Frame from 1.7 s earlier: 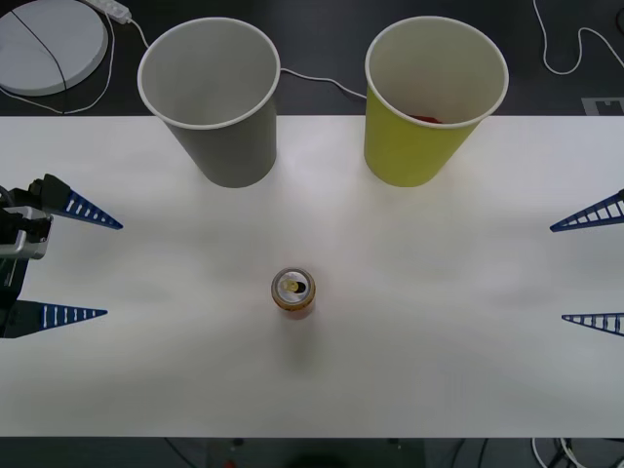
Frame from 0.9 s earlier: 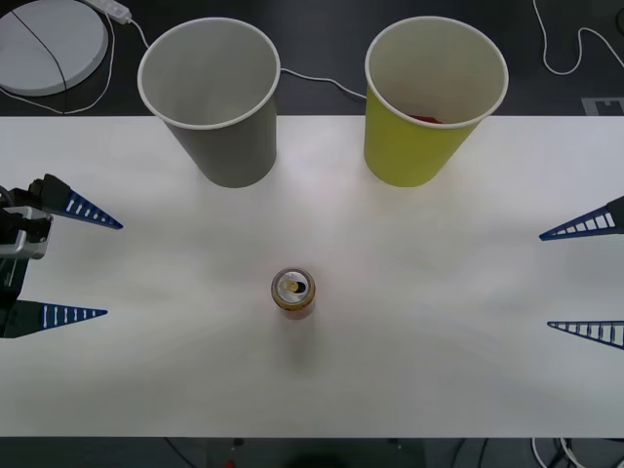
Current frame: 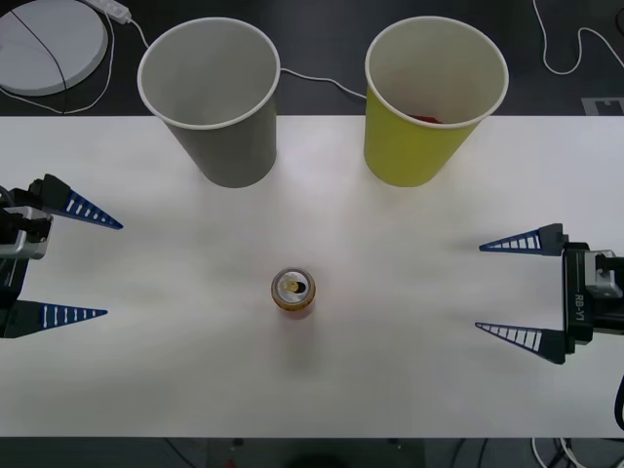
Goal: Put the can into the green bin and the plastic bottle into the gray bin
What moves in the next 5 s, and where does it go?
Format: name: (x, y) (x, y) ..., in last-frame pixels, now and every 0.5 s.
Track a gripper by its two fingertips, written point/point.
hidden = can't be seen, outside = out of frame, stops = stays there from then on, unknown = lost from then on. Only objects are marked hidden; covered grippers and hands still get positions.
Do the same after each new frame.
orange and red soda can: (293, 292) (293, 292) (293, 292) (293, 292) (293, 292) (293, 292) (293, 292) (293, 293) (292, 292) (317, 287) (359, 280)
robot's right gripper: (481, 321)/(484, 249) (440, 327)/(446, 259) (404, 330)/(412, 265) (364, 330)/(374, 267) (325, 330)/(339, 269) (299, 331)/(315, 270) (276, 328)/(295, 269) (273, 319)/(289, 271) (277, 301)/(281, 287) (292, 299)/(295, 285) (336, 291)/(339, 277)

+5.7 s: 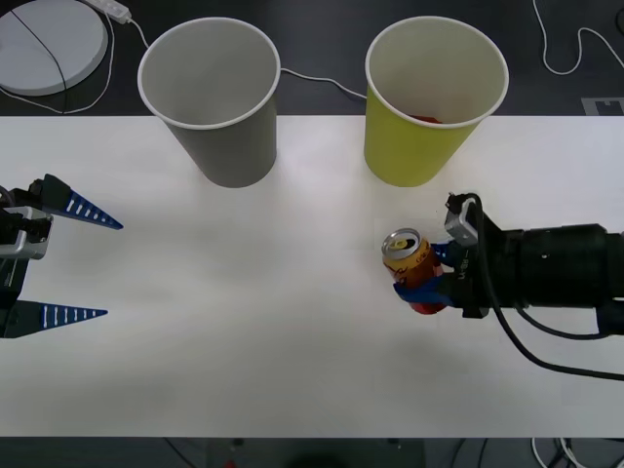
orange and red soda can: (415, 271) (469, 215) (522, 160) (561, 104) (534, 55) (496, 34) hidden hidden hidden hidden hidden
robot's right gripper: (400, 276)/(405, 263) (472, 238)/(479, 226) (518, 182)/(526, 171) (534, 111)/(543, 101) (507, 59)/(518, 50) (467, 41)/(478, 32) (448, 31)/(459, 22) (441, 48)/(481, 10) (466, 50)/(505, 5) (501, 99)/(526, 40) (537, 174)/(539, 98)

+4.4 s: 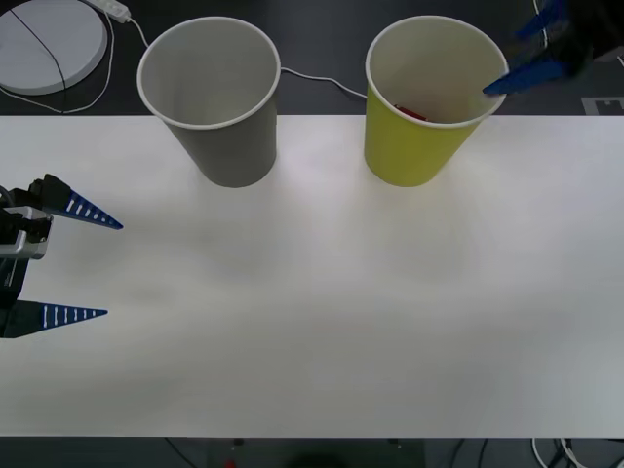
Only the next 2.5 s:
robot's right gripper: (494, 86)/(523, 31) (532, 156)/(539, 83) (541, 226)/(536, 142) (543, 278)/(537, 192) (547, 309)/(543, 224) (545, 313)/(545, 231)

